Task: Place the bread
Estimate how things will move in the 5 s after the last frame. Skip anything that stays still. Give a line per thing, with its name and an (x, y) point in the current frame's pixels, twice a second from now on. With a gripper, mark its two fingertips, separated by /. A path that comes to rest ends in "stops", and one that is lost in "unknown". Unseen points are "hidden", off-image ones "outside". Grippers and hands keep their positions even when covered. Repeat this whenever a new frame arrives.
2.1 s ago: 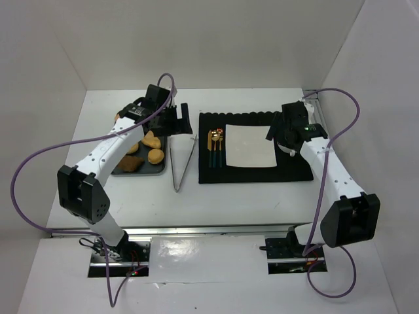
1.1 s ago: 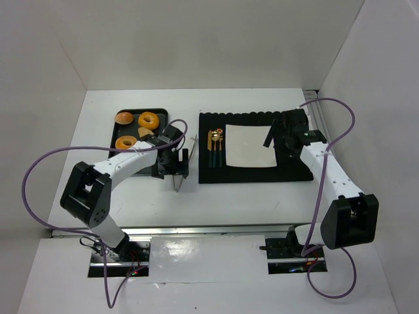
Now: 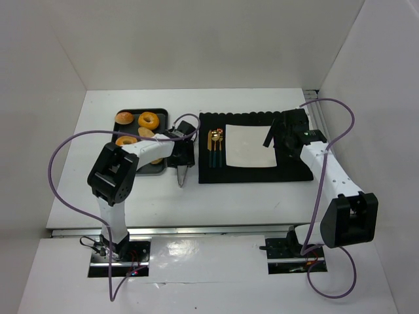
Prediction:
metal tongs: (183, 158) (168, 133) (156, 121) (152, 117) (153, 119) (152, 117) (147, 111) (196, 121) (240, 137) (247, 139) (179, 109)
orange ring donut: (149, 120) hidden (149, 120) (149, 120) (149, 120) (147, 118) (143, 112) (202, 113) (250, 131) (259, 140) (259, 140)
robot's left gripper: (176, 167)/(190, 166) (169, 140)/(172, 140) (151, 125)/(162, 123) (149, 122)/(160, 121) (150, 127)/(161, 126) (153, 126)/(159, 125) (147, 119)/(154, 118) (194, 126)/(202, 127) (239, 143)/(246, 143) (244, 145)/(255, 146) (194, 116)/(201, 115)
robot's right gripper: (267, 145)/(288, 154) (266, 146)/(286, 155) (265, 146)/(285, 154) (264, 146)/(285, 154) (263, 146)/(283, 154) (262, 146)/(282, 154) (261, 145)/(282, 153) (275, 129)/(297, 139) (296, 124)/(320, 137) (293, 124)/(316, 137) (290, 124)/(313, 136)

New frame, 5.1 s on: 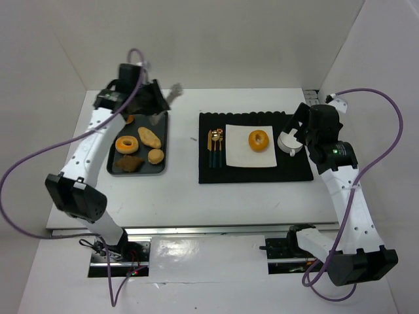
metal tongs: (166, 103) (122, 133) (121, 130) (120, 127) (128, 128) (179, 133) (217, 138) (221, 142) (222, 155) (222, 166) (222, 166)
oval orange-brown bread roll: (124, 118) (124, 118) (124, 118) (124, 118) (132, 118) (195, 122) (239, 128) (240, 135) (239, 140) stops
robot's left gripper: (165, 110)/(171, 108) (122, 143)/(127, 137) (117, 138)/(123, 131) (118, 136)/(124, 127) (120, 134)/(124, 128) (147, 123)/(153, 119) (215, 143)/(221, 143) (214, 147)/(220, 147) (210, 145)/(223, 146) (204, 141)/(214, 142) (204, 161)/(216, 165)
robot's right gripper: (290, 124)/(313, 136) (287, 125)/(310, 136) (285, 125)/(307, 137) (282, 127)/(304, 138) (279, 125)/(301, 136) (278, 125)/(300, 136) (280, 123)/(301, 135) (280, 123)/(302, 134) (280, 124)/(301, 135) stops

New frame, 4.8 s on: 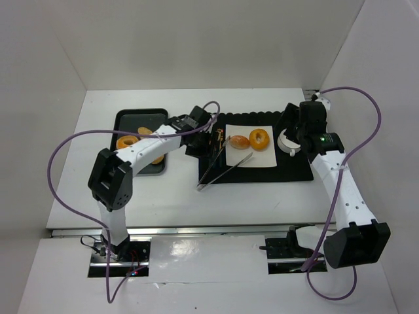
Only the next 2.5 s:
metal tongs: (222, 166) (222, 166) (218, 163) (214, 161) (193, 165) (185, 179)
robot's left gripper: (200, 157)/(214, 160) (205, 164)/(214, 167) (209, 165)/(209, 165) (207, 160)/(207, 160) (181, 169)/(181, 169) (165, 156)/(187, 158)

